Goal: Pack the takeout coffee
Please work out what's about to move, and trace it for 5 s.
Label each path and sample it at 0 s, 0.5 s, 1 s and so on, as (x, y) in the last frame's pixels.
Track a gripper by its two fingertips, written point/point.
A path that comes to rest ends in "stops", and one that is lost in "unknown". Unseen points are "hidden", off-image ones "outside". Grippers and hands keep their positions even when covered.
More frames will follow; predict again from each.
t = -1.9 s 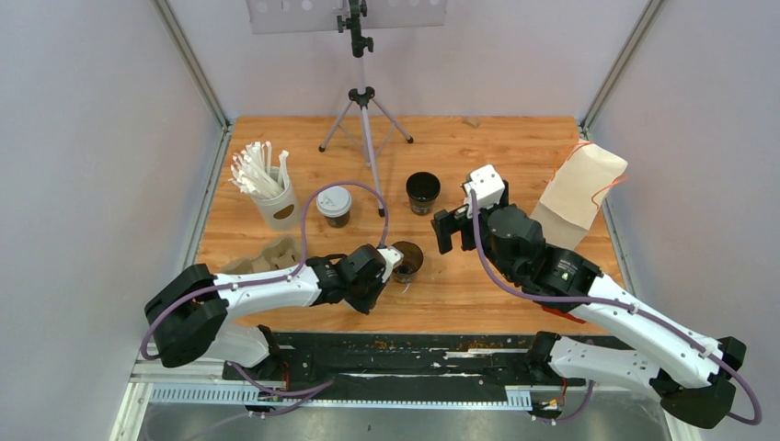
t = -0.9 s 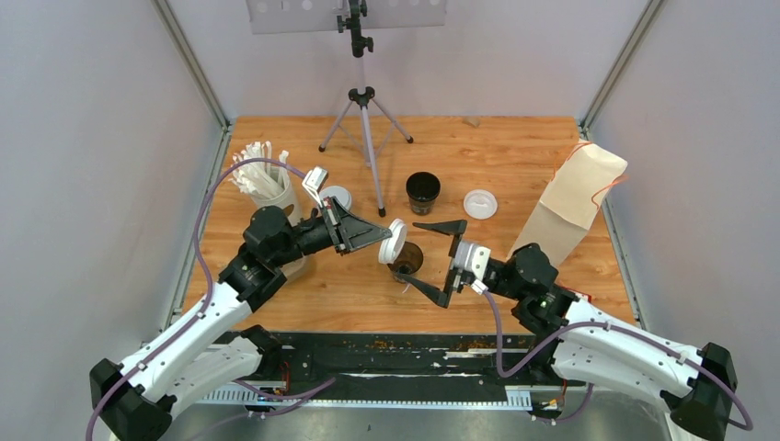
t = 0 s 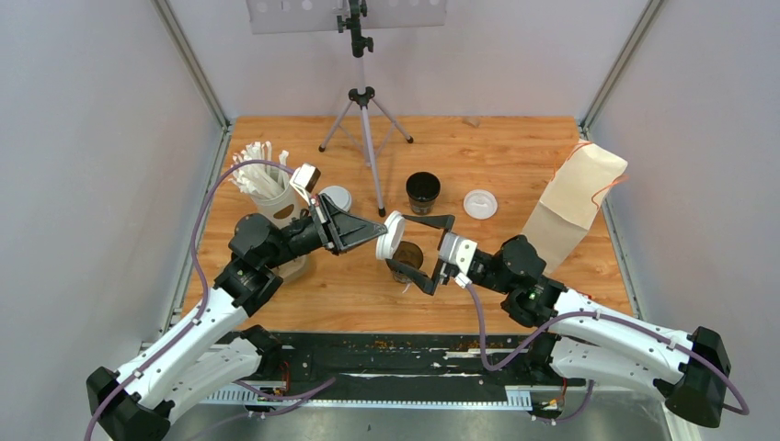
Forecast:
white cup lid: (390, 236) (392, 238) (398, 224) (401, 252) (404, 256) stops
robot's left gripper: (386, 226)/(386, 226) (383, 224)/(385, 222) (334, 217)/(362, 217) (284, 233)/(318, 234) (281, 238)/(315, 240) (284, 239)/(318, 241) (301, 238)/(333, 243) (354, 249)/(377, 255) (376, 245)/(390, 248) stops
robot's right gripper: (386, 257)/(401, 217) (389, 258)/(403, 221) (395, 243)/(416, 214) (392, 268)/(413, 244) (397, 268)/(418, 246) (398, 268)/(421, 245) (395, 263)/(419, 241) (411, 241)/(429, 229) (410, 248)/(423, 239) (410, 252)/(419, 245) (409, 252)/(418, 246)

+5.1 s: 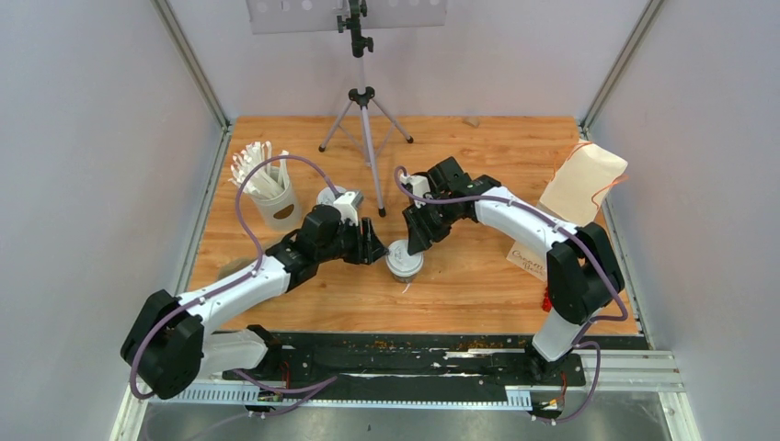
robot's left gripper: (374, 248)/(387, 250) (382, 252)/(394, 254) (386, 252)/(394, 254) (388, 252)/(395, 253) (388, 251)/(395, 252) (388, 251)/(394, 253) (388, 255)/(395, 255) (389, 257)/(396, 255) (391, 258)/(398, 257) (378, 253)/(390, 251) (383, 260)/(392, 260)

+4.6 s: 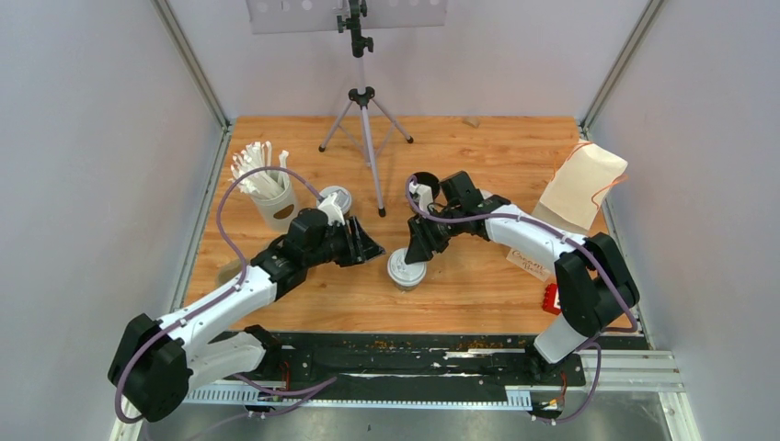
white cup lid: (407, 267) (407, 269) (407, 269) (407, 269) (407, 269) (407, 269) (406, 268) (404, 268) (393, 273) (391, 278) (390, 283)
brown coffee cup: (407, 272) (407, 274) (407, 274) (407, 274) (407, 274) (407, 274) (406, 273) (404, 273) (393, 277) (391, 283) (390, 288)
robot's left gripper: (374, 252)/(384, 250) (386, 268)/(394, 268) (388, 268)/(394, 268) (386, 268)/(391, 268) (387, 272)/(395, 271) (381, 272)/(392, 270) (381, 243)/(395, 245) (387, 256)/(398, 259) (378, 265)/(387, 266) (375, 272)/(385, 271) (373, 276)/(381, 275)
robot's right gripper: (405, 261)/(412, 254) (405, 263)/(410, 255) (405, 264)/(410, 255) (405, 263)/(410, 255) (404, 262)/(411, 251) (401, 251)/(414, 236) (413, 254)/(434, 251) (410, 265)/(424, 266) (403, 265)/(413, 263) (399, 265)/(407, 259) (401, 265)/(416, 256)

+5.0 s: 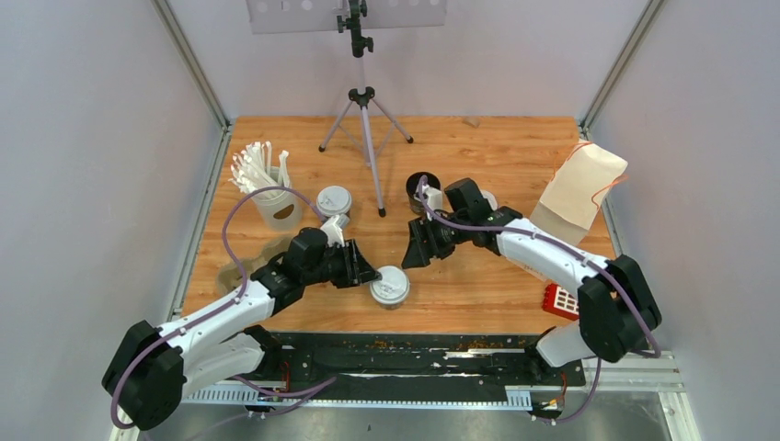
robot's left gripper: (372, 276)/(380, 275) (373, 275)/(380, 275) (368, 275)/(380, 274) (367, 281)/(378, 280) (368, 286)/(377, 284) (370, 286)/(376, 284) (367, 290)/(376, 286) (365, 297)/(374, 291) (375, 294)/(379, 291) (372, 295)/(379, 291) (349, 276)/(365, 271)
robot's right gripper: (402, 266)/(417, 258) (392, 279)/(410, 273) (393, 282)/(405, 279) (392, 282)/(404, 278) (392, 282)/(404, 279) (392, 282)/(403, 279) (390, 281)/(401, 278) (390, 280)/(401, 276) (390, 279)/(401, 275) (386, 276)/(396, 272) (387, 274)/(396, 267)

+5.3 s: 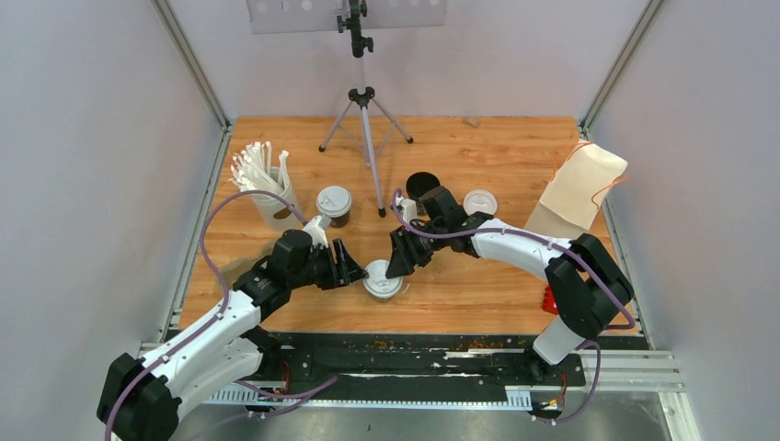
robot's left gripper: (353, 276)/(367, 273) (362, 278)/(370, 276) (363, 280)/(368, 279) (366, 287)/(373, 282) (359, 285)/(371, 279) (350, 267)/(366, 264) (358, 266)/(372, 264) (361, 263)/(372, 262) (365, 265)/(372, 264) (365, 269)/(371, 268) (355, 272)/(368, 269)
robot's right gripper: (387, 275)/(396, 268) (388, 276)/(397, 269) (386, 274)/(394, 267) (384, 261)/(397, 252) (388, 255)/(407, 246) (399, 264)/(416, 260) (392, 264)/(405, 262) (391, 266)/(401, 265) (392, 266)/(402, 264) (390, 264)/(399, 263) (390, 260)/(408, 253)

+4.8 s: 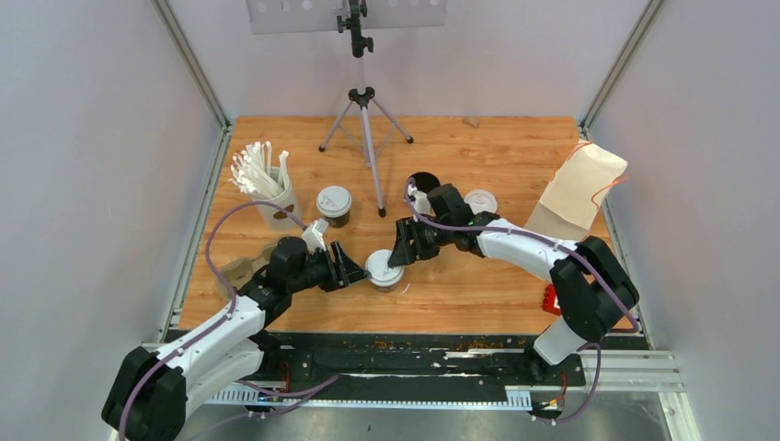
white cup lid: (385, 267) (385, 267) (385, 267) (385, 267) (385, 267) (386, 264) (392, 245) (394, 229) (397, 213) stops
brown coffee cup: (385, 273) (385, 273) (385, 273) (385, 273) (385, 273) (386, 270) (392, 251) (394, 236) (397, 220) stops
robot's left gripper: (358, 276)/(369, 273) (326, 232)/(354, 232) (266, 239)/(302, 241) (267, 247)/(302, 248) (265, 247)/(300, 248) (264, 249)/(300, 249) (264, 249)/(300, 249) (265, 249)/(300, 249) (268, 247)/(304, 249) (277, 245)/(312, 248) (292, 251)/(324, 254)
robot's right gripper: (389, 262)/(404, 258) (385, 258)/(410, 241) (370, 268)/(395, 243) (373, 275)/(397, 249) (374, 274)/(395, 251) (374, 272)/(394, 249) (384, 248)/(404, 230) (388, 218)/(410, 202) (385, 210)/(413, 189) (461, 159)/(501, 145) (535, 164)/(572, 161)

